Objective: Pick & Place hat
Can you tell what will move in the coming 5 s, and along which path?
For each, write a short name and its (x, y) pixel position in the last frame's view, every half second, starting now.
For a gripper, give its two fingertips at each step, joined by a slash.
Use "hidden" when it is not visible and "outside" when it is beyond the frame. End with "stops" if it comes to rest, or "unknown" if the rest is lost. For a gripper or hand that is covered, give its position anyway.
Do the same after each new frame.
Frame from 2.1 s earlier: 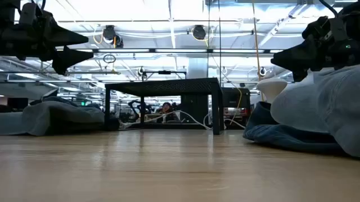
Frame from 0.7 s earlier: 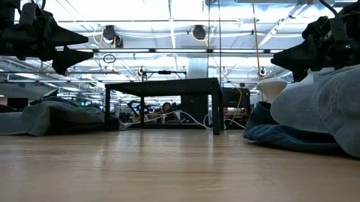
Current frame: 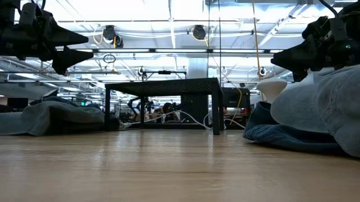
robot's left gripper: (95, 56)/(89, 41) (95, 56)/(89, 41) (95, 56)/(89, 41) (95, 56)/(89, 41) (95, 56)/(89, 41) (95, 56)/(89, 41) (95, 56)/(89, 41) (95, 54)/(89, 40) (91, 46)/(87, 28) (91, 23)/(91, 2) (93, 15)/outside

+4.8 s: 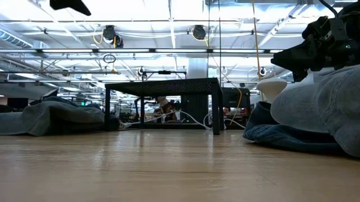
gray baseball cap: (52, 118) (52, 118) (52, 118) (52, 118) (52, 118) (52, 118) (52, 118) (51, 118) (58, 111) (105, 75) (152, 39)
robot's left gripper: (91, 16)/outside (81, 19)/(88, 3) (74, 25)/(86, 13) (69, 25)/(80, 12) (43, 60)/(41, 57) (36, 92)/(25, 95) (42, 108)/(29, 116) (30, 115)/(29, 116) (35, 108)/(35, 108) (78, 47)/(78, 46) outside
robot's right gripper: (274, 72)/(272, 76) (274, 72)/(272, 76) (274, 72)/(272, 76) (274, 72)/(272, 75) (274, 72)/(272, 75) (274, 71)/(272, 75) (274, 72)/(272, 75) (274, 71)/(272, 75) (274, 71)/(272, 75) (274, 71)/(272, 75) (273, 57)/(271, 63)

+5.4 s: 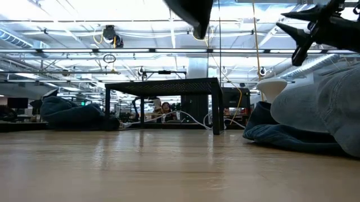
gray baseball cap: (190, 10) hidden hidden hidden hidden hidden hidden hidden hidden (225, 3) (213, 5)
robot's right gripper: (276, 28)/(273, 36) (278, 22)/(274, 33) (265, 3)/(259, 29) outside outside outside outside outside outside outside outside

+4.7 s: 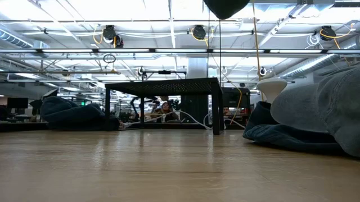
gray baseball cap: (226, 4) (204, 6) (198, 3) (195, 2) (194, 2) (197, 2) (195, 3) (173, 7) (163, 17) (156, 26) (168, 26)

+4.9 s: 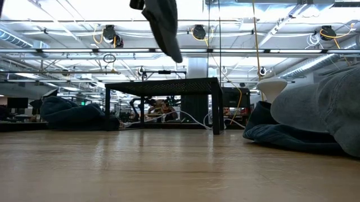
gray baseball cap: (163, 24) (186, 31) (188, 37) (188, 45) (187, 55) (187, 66) (186, 67) (185, 69) (183, 69) stops
robot's left gripper: outside outside outside (186, 20)/(186, 20) (185, 41)/(185, 41) (185, 61)/(185, 61) (182, 65)/(182, 65) (174, 60)/(178, 59) (165, 62)/(173, 54) (158, 51)/(168, 46) (160, 61)/(168, 55)

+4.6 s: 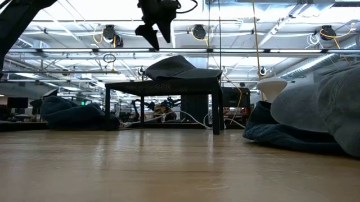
light gray denim cap: (325, 109) (325, 109) (325, 109) (325, 109) (325, 109) (325, 109) (324, 109) (322, 109) (320, 109) (321, 111) (327, 101)
robot's left gripper: (158, 50)/(168, 42) (162, 64)/(171, 60) (175, 67)/(185, 64) (183, 66)/(193, 62) (165, 52)/(178, 43) (149, 23)/(161, 8) (140, 11)/outside (138, 8)/outside (135, 9)/outside (135, 9)/outside (135, 11)/outside
robot's right gripper: outside outside outside outside outside outside (246, 2)/(242, 32) (243, 28)/(247, 52) (270, 51)/(269, 79) (304, 64)/(293, 103) (321, 69)/(314, 88)

